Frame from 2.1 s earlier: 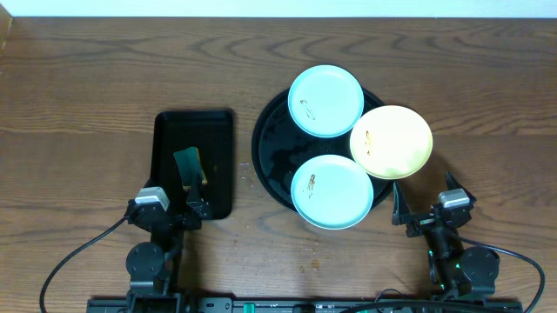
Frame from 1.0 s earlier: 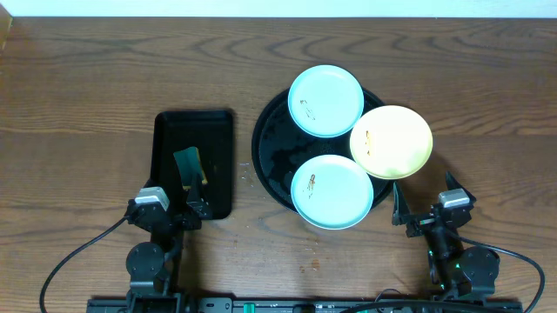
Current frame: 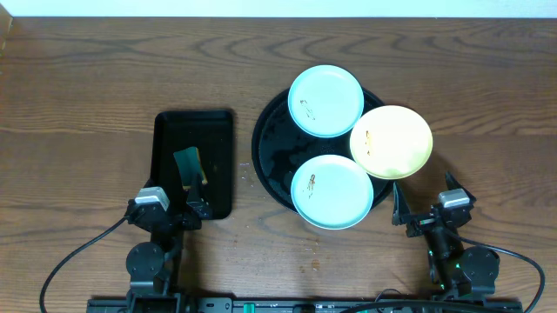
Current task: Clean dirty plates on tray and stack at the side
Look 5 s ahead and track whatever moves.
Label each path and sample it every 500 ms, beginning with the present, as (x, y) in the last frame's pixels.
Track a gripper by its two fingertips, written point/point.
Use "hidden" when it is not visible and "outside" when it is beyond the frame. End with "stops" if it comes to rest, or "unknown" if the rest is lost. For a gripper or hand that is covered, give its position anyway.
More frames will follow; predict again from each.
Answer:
robot's left gripper: (152, 181)/(195, 176) (152, 181)/(195, 175) (152, 181)/(195, 176) (152, 181)/(194, 175) (144, 174)/(187, 165) (168, 148)/(212, 140) (176, 173)/(218, 162) (174, 176)/(217, 163) (168, 186)/(212, 172) (163, 186)/(208, 171) (161, 183)/(206, 168)
robot's right gripper: (397, 183)/(444, 174) (397, 183)/(444, 174) (397, 183)/(444, 174) (397, 183)/(444, 174) (397, 183)/(444, 174) (398, 182)/(445, 174) (398, 181)/(440, 177) (407, 127)/(448, 133) (381, 168)/(399, 171) (367, 182)/(380, 184) (364, 193)/(373, 195)

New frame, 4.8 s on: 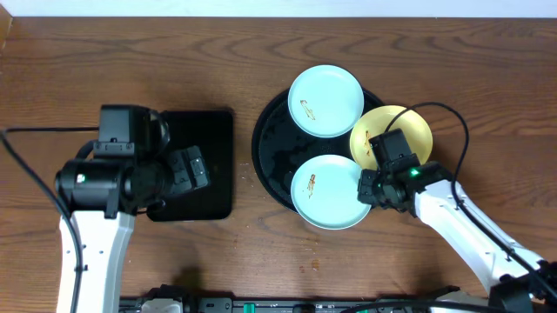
light blue plate: (332, 192) (326, 179) (331, 169) (327, 171) (324, 174) (328, 178) stops
yellow plate: (391, 142) (393, 140) (392, 135) stops
robot's left gripper: (158, 184)/(204, 170) (165, 184)/(208, 169) (162, 178)/(206, 164) (164, 175)/(207, 161) (164, 176)/(207, 162) (164, 172)/(206, 158) (168, 178)/(206, 165) (174, 190)/(209, 179) (177, 159)/(199, 151) (180, 168)/(197, 163) (177, 169)/(195, 163)
robot's right gripper: (364, 190)/(375, 193) (365, 180)/(365, 180) (371, 174)/(371, 174) (364, 179)/(367, 179) (360, 184)/(362, 184) (368, 183)/(370, 183) stops

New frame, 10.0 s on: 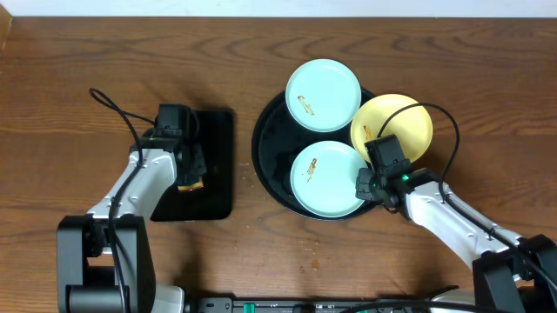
robot's left gripper: (177, 168)/(191, 166) (177, 169)/(191, 166) (177, 169)/(191, 166) (179, 171)/(193, 168) (178, 173)/(194, 169) (184, 171)/(191, 170) (182, 159)/(184, 159) (172, 167)/(188, 164) (170, 170)/(197, 165) (167, 176)/(194, 170) (167, 181)/(195, 175)

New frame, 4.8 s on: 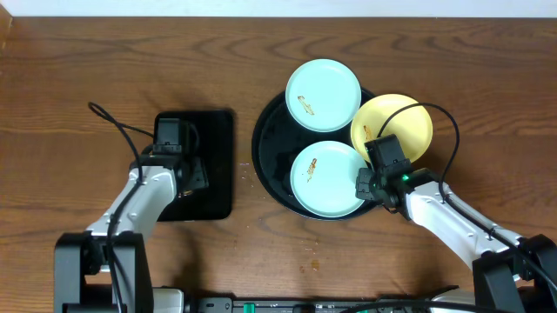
robot's left gripper: (167, 181)/(195, 176) (167, 179)/(195, 173) (170, 177)/(190, 173) (167, 172)/(185, 167) (167, 178)/(184, 173) (172, 170)/(173, 169) (157, 174)/(187, 156) (168, 138)/(169, 137) (170, 150)/(171, 149) (186, 157)/(188, 156) (192, 170)/(193, 168)

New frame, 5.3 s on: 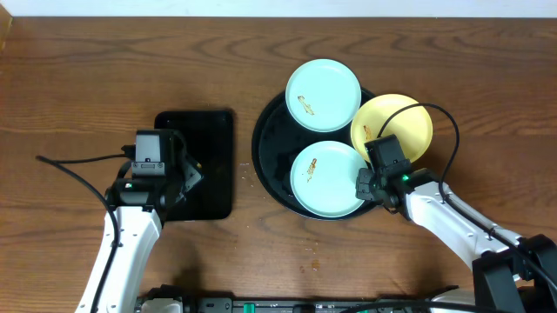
robot's left gripper: (169, 184)/(190, 167) (166, 178)/(193, 157) (157, 185)/(185, 162) (157, 188)/(189, 163) (157, 183)/(189, 158) (162, 181)/(193, 156) (163, 180)/(194, 155) (170, 178)/(190, 162) (167, 180)/(193, 161) (173, 177)/(188, 166) (176, 173)/(183, 169)

